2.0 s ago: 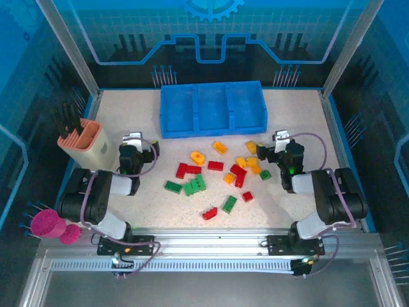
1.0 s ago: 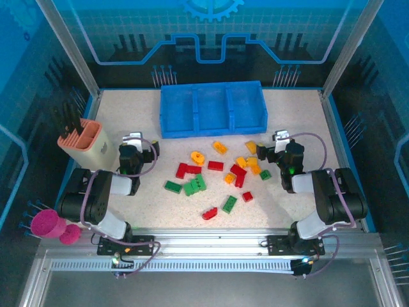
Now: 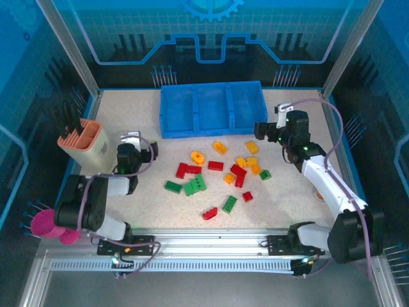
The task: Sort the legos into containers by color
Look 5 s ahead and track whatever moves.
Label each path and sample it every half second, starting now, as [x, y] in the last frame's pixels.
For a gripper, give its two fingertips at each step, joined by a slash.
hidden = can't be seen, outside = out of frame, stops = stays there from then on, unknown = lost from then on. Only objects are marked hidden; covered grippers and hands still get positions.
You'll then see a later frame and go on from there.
yellow rectangular brick: [252, 147] [252, 147] [252, 147] [253, 147] [255, 141] [248, 116] [246, 109] [246, 114] stops
robot's left gripper: [130, 143]/[152, 142] [106, 86]/[136, 87] [120, 109]/[146, 111] [122, 112]/[148, 114] [123, 112]/[149, 114] [123, 110]/[149, 112] [124, 113]/[150, 115] [131, 111]/[156, 113] [134, 106]/[158, 108] stops
robot's right gripper: [259, 124]/[281, 123] [249, 144]/[267, 143] [245, 149]/[260, 145] [249, 149]/[255, 148] [252, 139]/[258, 138] [243, 106]/[249, 105] [242, 110]/[250, 109] [239, 108]/[249, 106] [214, 141]/[225, 135] [213, 153]/[224, 144] [216, 151]/[221, 148]

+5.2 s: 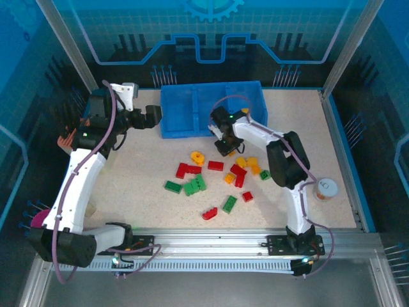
yellow curved brick: [229, 150] [247, 111] [249, 107] [254, 111] hidden [254, 110] [254, 110] [254, 110] [254, 110] hidden hidden
robot's left gripper: [135, 108]/[158, 109] [134, 107]/[158, 109] [131, 110]/[155, 112] [137, 111]/[160, 112] [145, 100]/[167, 103] [151, 100]/[173, 103] [153, 98]/[176, 102] [155, 100]/[178, 104] [155, 100]/[178, 104] [153, 100]/[176, 105] [147, 100]/[171, 106]
robot's right gripper: [225, 152]/[230, 149] [242, 110]/[248, 108] [245, 105]/[252, 103] [240, 109]/[251, 105] [252, 144]/[268, 143] [256, 169]/[274, 169] [259, 177]/[274, 176] [261, 179]/[272, 178] [263, 177]/[270, 176] [249, 143]/[257, 141] [214, 111]/[221, 108]

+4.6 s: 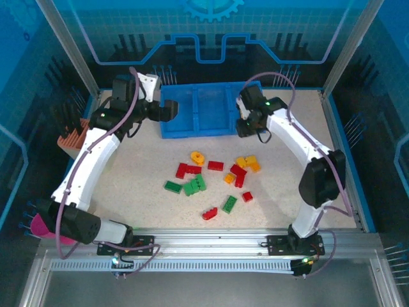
long green brick: [229, 204] [229, 204] [229, 204] [229, 204] [229, 204] [229, 204] [229, 204] [229, 204] [226, 185] [218, 136] [216, 115]
robot's left gripper: [151, 101]/[174, 106] [146, 102]/[171, 107] [142, 106]/[167, 111] [142, 105]/[167, 111] [141, 104]/[166, 110] [144, 110]/[168, 116] [138, 112]/[163, 118] [137, 115]/[162, 121] [125, 114]/[152, 114] [141, 114]/[165, 121] [144, 112]/[167, 116]
robot's right gripper: [242, 133]/[249, 130] [209, 111]/[216, 108] [207, 124]/[213, 120] [205, 123]/[217, 117] [226, 148]/[241, 143] [225, 194]/[240, 195] [222, 199]/[238, 201] [224, 205]/[236, 206] [226, 200]/[232, 200] [213, 129]/[219, 128] [208, 119]/[213, 117]

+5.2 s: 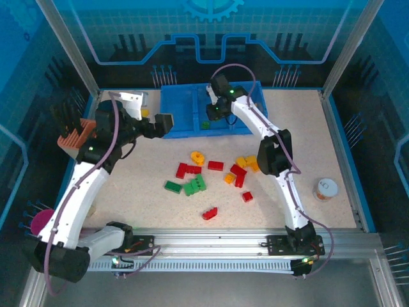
red rectangular brick: [181, 170] [181, 170] [181, 170] hidden hidden hidden hidden hidden [178, 119] stops
red rectangular brick: [194, 169] [194, 169] [194, 169] [194, 169] [204, 172] stops
robot's left gripper: [149, 112]/[170, 116] [162, 134]/[182, 139] [171, 158]/[185, 162] [173, 173]/[185, 177] [180, 173]/[184, 174] [174, 128]/[180, 129] [171, 111]/[176, 111] [171, 114]/[177, 114] [169, 109]/[180, 110] [170, 99]/[182, 99] [164, 98]/[176, 98]
robot's right gripper: [211, 117]/[217, 115] [206, 115]/[216, 112] [204, 105]/[215, 101] [209, 105]/[221, 100] [214, 113]/[226, 108] [233, 154]/[246, 150] [247, 180]/[262, 177] [254, 173]/[270, 171] [250, 168]/[264, 164] [249, 170]/[262, 166] [253, 169]/[259, 167]

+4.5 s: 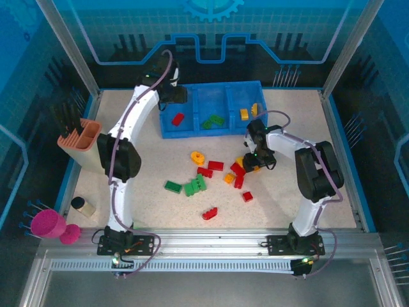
small yellow brick: [254, 166] hidden hidden hidden hidden hidden hidden hidden [245, 127] [245, 127] hidden
robot's left gripper: [170, 99]/[182, 98] [164, 99]/[176, 98] [157, 134]/[169, 134] [153, 144]/[165, 144] [155, 146]/[167, 146] [154, 145]/[167, 145] [150, 138]/[164, 138] [146, 143]/[161, 144] stops
robot's right gripper: [249, 170]/[262, 166] [253, 169]/[259, 167] [251, 119]/[257, 118] [240, 107]/[246, 106] [240, 111]/[249, 110] [241, 108]/[251, 106] [199, 147]/[209, 140] [191, 163]/[203, 153] [192, 165]/[204, 156] [196, 162]/[203, 157] [225, 137]/[234, 133]

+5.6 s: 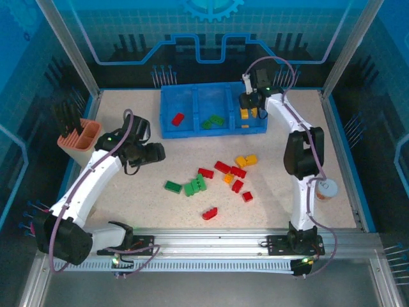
long green brick: [173, 187] [173, 187] [173, 187] [173, 187] [174, 187] [171, 190] [176, 180] [195, 140] [212, 109] [219, 115] [219, 115]
short bright green brick: [195, 185] [195, 185] [195, 185] [195, 185] [195, 185] [195, 185] [196, 185] [201, 185] [206, 185] stops
long bright green brick: [201, 182] [201, 182] [201, 182] [201, 182] [201, 182] [201, 182] [202, 182] [208, 181] [212, 180] stops
robot's left gripper: [144, 159]/[160, 155] [144, 182]/[160, 174] [156, 192]/[169, 181] [160, 198]/[170, 184] [166, 194]/[175, 181] [166, 195]/[171, 189] [179, 174]/[183, 170] [199, 114]/[203, 110] [206, 110]/[210, 107] [207, 111]/[215, 106] [208, 104]/[218, 97]
robot's right gripper: [243, 102]/[252, 100] [238, 101]/[247, 98] [236, 108]/[249, 105] [233, 100]/[246, 96] [229, 94]/[241, 91] [231, 97]/[244, 94] [237, 102]/[251, 98] [241, 137]/[255, 133] [244, 160]/[259, 158] stops

